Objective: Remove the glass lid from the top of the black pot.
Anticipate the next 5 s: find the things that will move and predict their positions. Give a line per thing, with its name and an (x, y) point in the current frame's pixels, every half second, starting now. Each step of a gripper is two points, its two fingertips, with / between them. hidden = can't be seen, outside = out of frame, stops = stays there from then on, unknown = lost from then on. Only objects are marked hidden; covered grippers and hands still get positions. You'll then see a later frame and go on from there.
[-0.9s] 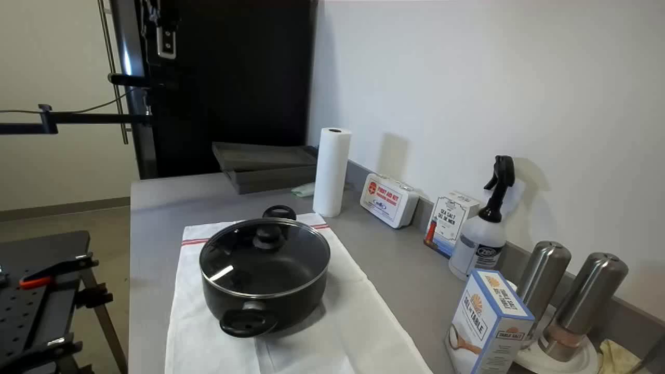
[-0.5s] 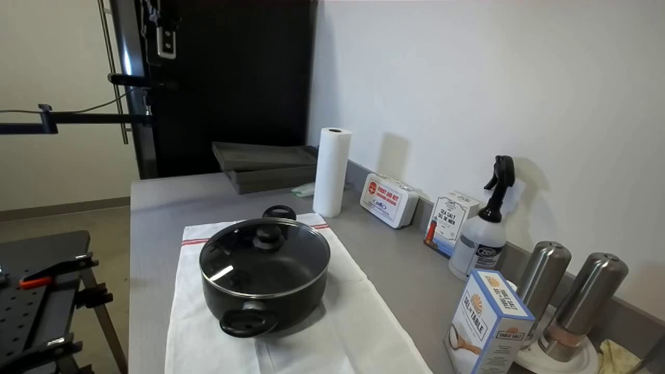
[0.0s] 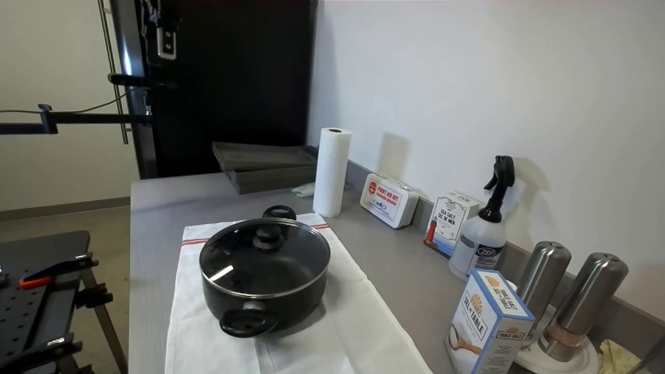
gripper: (169, 59)/(158, 66) (181, 80)/(171, 82) (211, 122)/(200, 114) (231, 166)/(221, 151) (252, 194)/(240, 175) (261, 218)/(249, 196) (266, 237)/(254, 212) (276, 248)/(264, 223) (280, 252)/(267, 227) (278, 249)/(270, 234) (279, 246)/(272, 233)

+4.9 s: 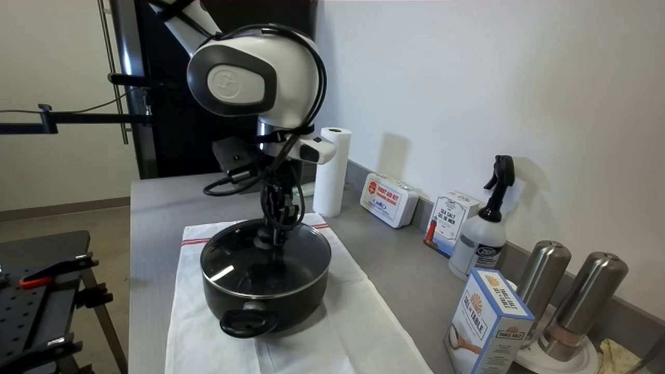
glass lid with black knob: (266, 257) (260, 244) (255, 232) (240, 220) (221, 209) (207, 205) (211, 213) (216, 220) (219, 226) (223, 230) (226, 235)
gripper: (279, 246)/(272, 233) (281, 241)/(273, 228) (278, 217)/(270, 206) (253, 209)/(243, 200) (236, 195)/(224, 189) (219, 193)/(206, 187) (215, 200)/(202, 194) (225, 205)/(212, 200) (233, 220)/(220, 214) (236, 224)/(223, 219) (242, 222)/(220, 213)

